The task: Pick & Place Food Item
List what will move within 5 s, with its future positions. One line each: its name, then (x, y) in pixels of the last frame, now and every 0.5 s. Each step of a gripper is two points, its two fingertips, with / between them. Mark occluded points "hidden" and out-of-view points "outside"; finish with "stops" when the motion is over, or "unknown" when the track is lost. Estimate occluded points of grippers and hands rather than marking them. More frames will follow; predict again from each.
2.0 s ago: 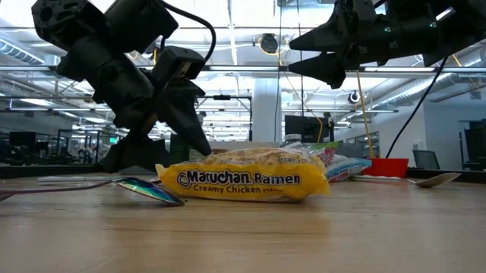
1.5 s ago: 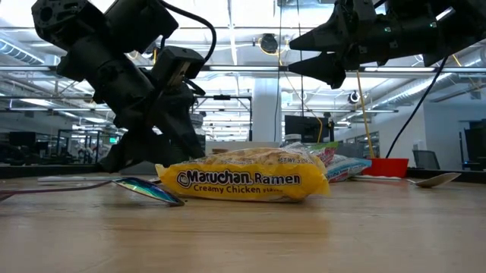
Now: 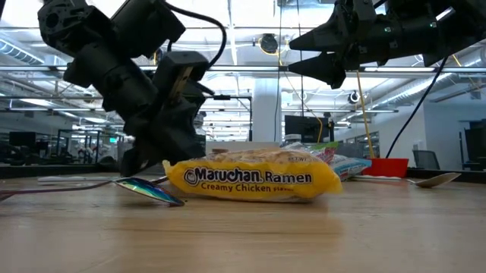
yellow ramen packet: (253, 175) (283, 169) (256, 148) (229, 121) (230, 103) (229, 100) (232, 90) (235, 82) (235, 82) (235, 84) (239, 91)
robot's left gripper: (207, 171)/(208, 170) (230, 141)/(230, 141) (219, 111)/(219, 111) (226, 65)/(226, 65) (226, 52)/(226, 52) (222, 55)/(222, 55) (229, 47)/(229, 47) (228, 34)/(228, 34) (228, 34)/(228, 34) (228, 34)/(228, 34) (231, 41)/(230, 39)
robot's right gripper: (289, 47)/(288, 68) (289, 47)/(288, 68) (289, 47)/(288, 68) (291, 47)/(287, 66) (278, 33)/(269, 55) (256, 33)/(248, 58) (256, 34)/(248, 59) (255, 25)/(247, 51) (253, 30)/(249, 46) (251, 38)/(251, 39) (251, 42)/(251, 42)

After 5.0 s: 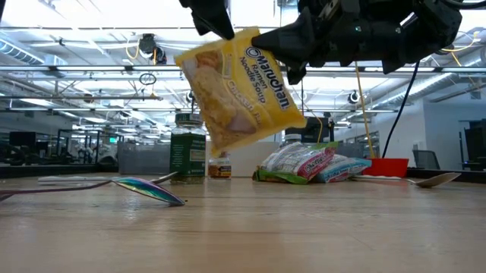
yellow ramen packet: (239, 91) (245, 96) (250, 102) (248, 96) (250, 92) (247, 89) (243, 88) (239, 88) (232, 73) (204, 57) (171, 77)
robot's left gripper: (231, 41)/(230, 39) (220, 53)/(218, 39) (202, 52)/(197, 34) (220, 45)/(219, 29) (225, 53)/(224, 34) (231, 56)/(232, 36) (231, 52)/(232, 46) (230, 52)/(230, 52) (226, 34)/(226, 34) (194, 28)/(194, 28) (165, 59)/(165, 59)
robot's right gripper: (251, 42)/(251, 42) (251, 45)/(251, 45) (252, 50)/(252, 50) (252, 41)/(252, 41) (253, 39)/(253, 39) (253, 36)/(253, 36) (253, 36)/(253, 36) (253, 33)/(252, 36) (270, 30)/(266, 47) (311, 26)/(307, 43) (311, 28)/(307, 44)

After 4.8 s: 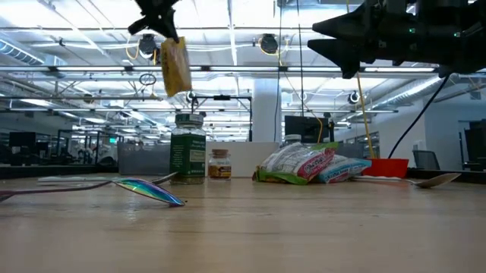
yellow ramen packet: (176, 67) (162, 92) (152, 108) (146, 110) (141, 114) (139, 125) (137, 135) (140, 131) (136, 126) (134, 130) (133, 134)
robot's left gripper: (178, 46)/(178, 46) (151, 74)/(151, 74) (142, 93)/(142, 93) (146, 88)/(146, 88) (146, 92)/(146, 92) (140, 110)/(140, 110) (138, 115)/(138, 115) (142, 108)/(142, 108) (141, 102)/(141, 102) (140, 102)/(140, 102) (131, 106)/(131, 106)

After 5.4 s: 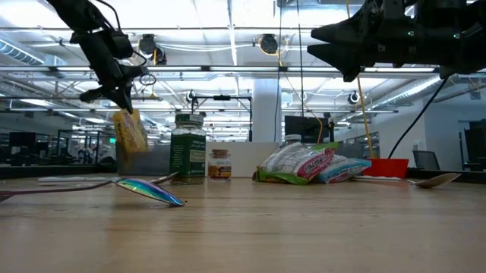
yellow ramen packet: (131, 137) (132, 140) (133, 143) stops
robot's left gripper: (132, 115)/(132, 115) (134, 125)/(134, 125) (135, 126)/(135, 125) (138, 124)/(140, 123) (141, 116)/(147, 113) (157, 82)/(162, 76) (184, 48)/(183, 38) (184, 46)/(183, 35) (194, 34)/(192, 22) (195, 35)/(193, 23) (195, 42)/(195, 31)
robot's right gripper: (310, 34)/(307, 49) (310, 35)/(307, 49) (308, 42)/(306, 56) (308, 42)/(306, 56) (308, 43)/(306, 56) (308, 44)/(306, 55) (307, 51)/(304, 61) (306, 50)/(304, 60) (307, 37)/(304, 51) stops

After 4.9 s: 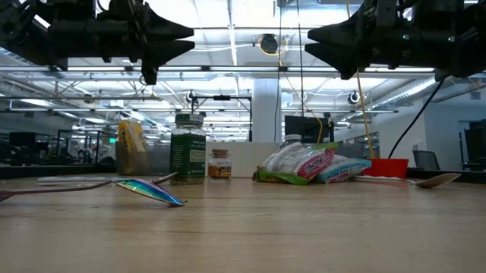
robot's left gripper: (195, 43)/(194, 31) (196, 49)/(194, 39) (201, 5)/outside (192, 69)/(190, 64) (141, 104)/(142, 98) (138, 122)/(138, 118) (145, 134)/(145, 130) (119, 169)/(118, 168) (116, 171)/(113, 169) (106, 185)/(101, 186) (103, 188)/(99, 189)
robot's right gripper: (307, 35)/(304, 47) (306, 43)/(304, 54) (306, 43)/(304, 55) (306, 44)/(304, 55) (306, 45)/(304, 56) stops

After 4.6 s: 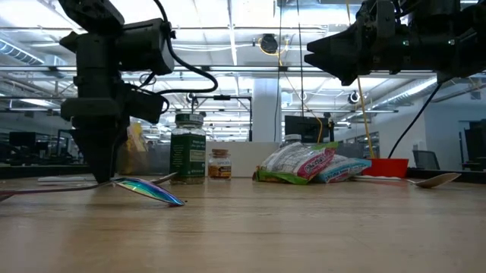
white-handled spoon: (108, 180) (112, 179) (112, 179) (104, 168) (127, 122) (173, 68) (192, 80) (208, 99) (233, 97) (258, 83) (273, 72)
green-labelled spice jar: (188, 149) (188, 149) (195, 150) stops
robot's left gripper: (106, 187)/(100, 188) (102, 188)/(99, 189) (93, 189)/(92, 189) (74, 174)/(73, 174) (108, 125)/(107, 125) (171, 67)/(171, 66) (189, 80)/(189, 80) (201, 108)/(201, 108) (230, 100)/(230, 100) (257, 86)/(257, 86) (272, 67)/(273, 67)
robot's right gripper: (306, 48)/(304, 59) (306, 48)/(304, 59) (306, 48)/(304, 59) (306, 48)/(304, 59) (306, 48)/(304, 59) (306, 48)/(304, 59) (306, 48)/(304, 59) (305, 53)/(304, 62) (303, 67)/(303, 75) (304, 83)/(309, 91) (323, 57)/(324, 69)

